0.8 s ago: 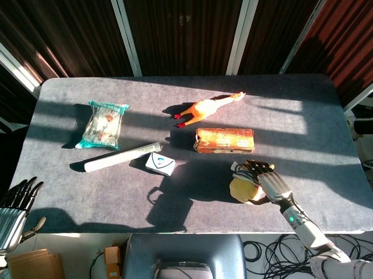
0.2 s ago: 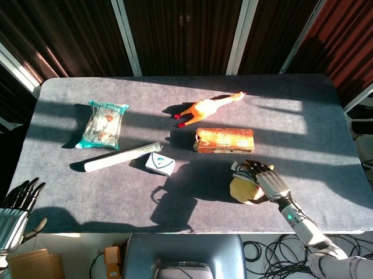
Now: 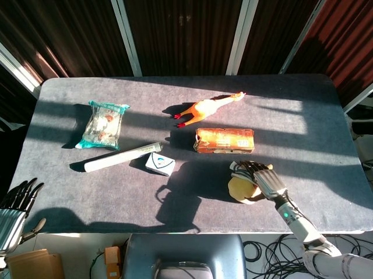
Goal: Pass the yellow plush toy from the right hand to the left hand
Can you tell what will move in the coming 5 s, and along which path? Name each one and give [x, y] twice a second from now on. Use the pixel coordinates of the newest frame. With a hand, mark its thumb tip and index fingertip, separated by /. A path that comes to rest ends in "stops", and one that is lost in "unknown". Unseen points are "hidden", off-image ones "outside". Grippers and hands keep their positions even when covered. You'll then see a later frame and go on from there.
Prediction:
yellow plush toy: [248, 183] [243, 181] [195, 176] [170, 189] [172, 191] [172, 194] [171, 196] [170, 196] [171, 196] [175, 196] [177, 196]
left robot hand: [45, 219]/[44, 183] [43, 220]/[41, 184] [42, 219]/[40, 183] [41, 219]/[39, 183] [43, 219]/[41, 183] [46, 219]/[45, 184] [62, 219]/[67, 185] [103, 220]/[118, 189] [141, 218]/[159, 189] [160, 216]/[177, 186] [165, 218]/[180, 189]
right robot hand: [247, 199]/[239, 164] [241, 195]/[233, 170] [197, 191]/[190, 163] [173, 202]/[165, 178] [179, 202]/[170, 169] [203, 202]/[194, 163] [259, 204]/[254, 164] [297, 206]/[300, 165] [303, 205]/[308, 163] [307, 204]/[314, 161] [308, 202]/[317, 159]

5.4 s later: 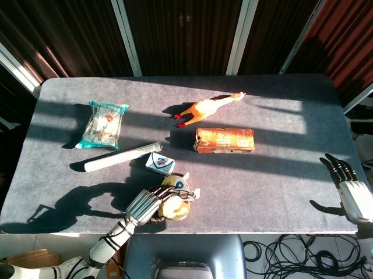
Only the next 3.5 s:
yellow plush toy: [176, 196] [166, 194] [121, 181] [90, 184] [83, 195] [83, 200] stops
left robot hand: [164, 219]/[178, 194] [153, 212]/[165, 187] [110, 200]/[115, 177] [81, 206]/[84, 182] [74, 212]/[78, 183] [62, 216]/[64, 184] [46, 219]/[46, 186] [48, 219]/[48, 185]
right robot hand: [309, 201]/[320, 158] [308, 203]/[317, 160] [301, 207]/[305, 165] [292, 213]/[291, 172] [289, 216]/[286, 174] [290, 217]/[287, 176] [293, 217]/[292, 176] [300, 215]/[302, 174]

